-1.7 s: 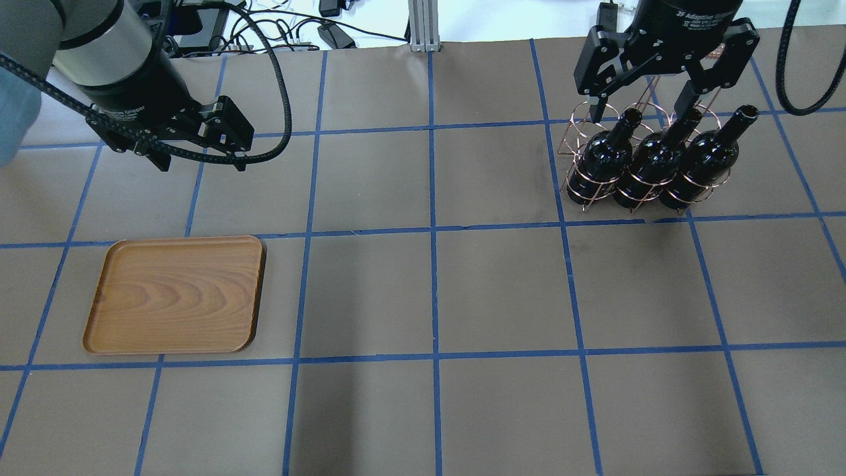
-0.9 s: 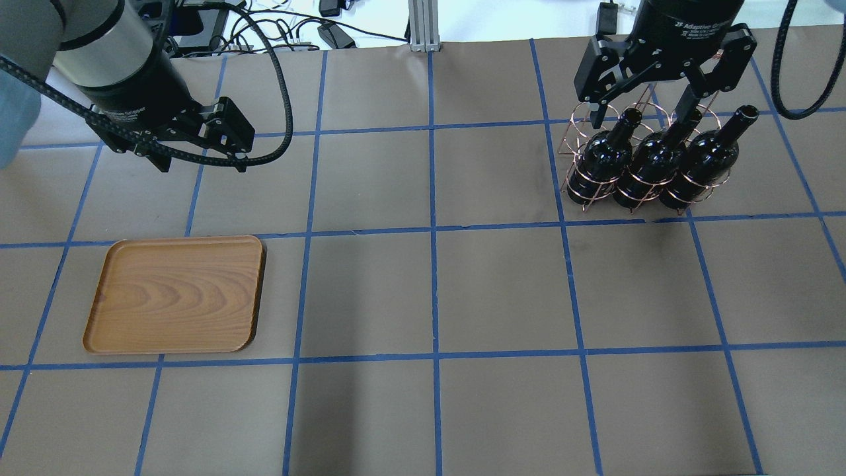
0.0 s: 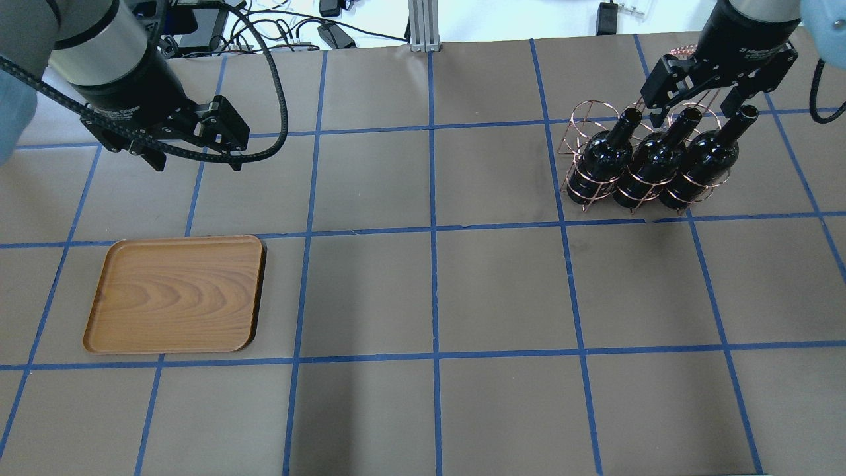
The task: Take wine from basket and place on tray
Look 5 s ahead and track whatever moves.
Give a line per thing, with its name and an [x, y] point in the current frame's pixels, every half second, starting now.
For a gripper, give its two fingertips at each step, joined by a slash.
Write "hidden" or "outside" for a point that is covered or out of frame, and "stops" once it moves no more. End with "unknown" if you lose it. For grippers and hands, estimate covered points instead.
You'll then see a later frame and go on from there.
dark wine bottle: [654, 161] [654, 161] [654, 161] [655, 160] [656, 158] [657, 156] [621, 159] [576, 162] [514, 173] [397, 215] [371, 237]
robot's left gripper: [163, 164]/[235, 164] [162, 165]/[234, 165] [161, 166]/[234, 166] [160, 166]/[233, 166] [161, 170]/[233, 170] [161, 172]/[233, 172] [153, 171]/[227, 172] [147, 169]/[221, 171] [145, 169]/[219, 170] stops
robot's right gripper: [658, 123]/[722, 113] [654, 126]/[710, 116] [656, 129]/[700, 121] [659, 132]/[698, 125] [659, 134]/[692, 128] [670, 126]/[690, 122] [699, 84]/[721, 80] [676, 82]/[704, 80] [502, 134]/[528, 136] [387, 183]/[410, 188] [356, 213]/[376, 217]

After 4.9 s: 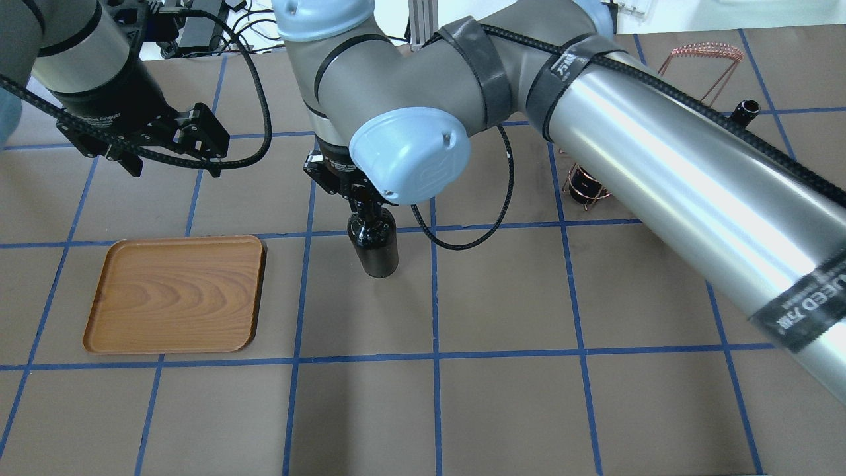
dark wine bottle: [371, 237] [367, 240] [363, 244] [360, 247] [360, 247] [360, 247] [360, 247] [360, 247] [360, 247] [357, 243] [350, 232]
robot's left gripper: [140, 170]/[214, 171] [138, 170]/[213, 171] [138, 169]/[213, 170] [156, 162]/[228, 161] [236, 166]/[305, 168] [295, 198]/[359, 207] [313, 211]/[372, 219] [327, 217]/[373, 223] [325, 226]/[367, 232] [334, 228]/[358, 231] [327, 213]/[348, 216]
robot's right gripper: [359, 209]/[380, 213] [340, 217]/[371, 223] [355, 169]/[416, 178] [533, 106]/[601, 101] [604, 101]/[677, 93] [606, 96]/[680, 87] [602, 96]/[676, 87] [600, 102]/[673, 93] stops

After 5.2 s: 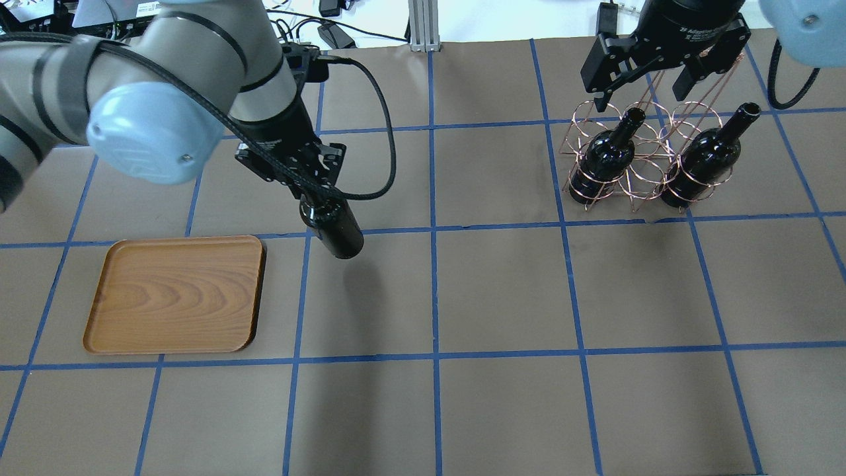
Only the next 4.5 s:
dark wine bottle: [330, 219] [262, 208] [205, 207] [181, 235] [156, 263] [141, 280] stops
robot's left gripper: [301, 196]/[322, 197] [189, 168]/[212, 169] [121, 206]/[144, 206] [87, 237]/[109, 236] [84, 247]/[106, 246] [77, 245]/[111, 243] [44, 209]/[110, 205] [83, 154]/[158, 153] [131, 150]/[209, 154] [149, 159]/[224, 163]

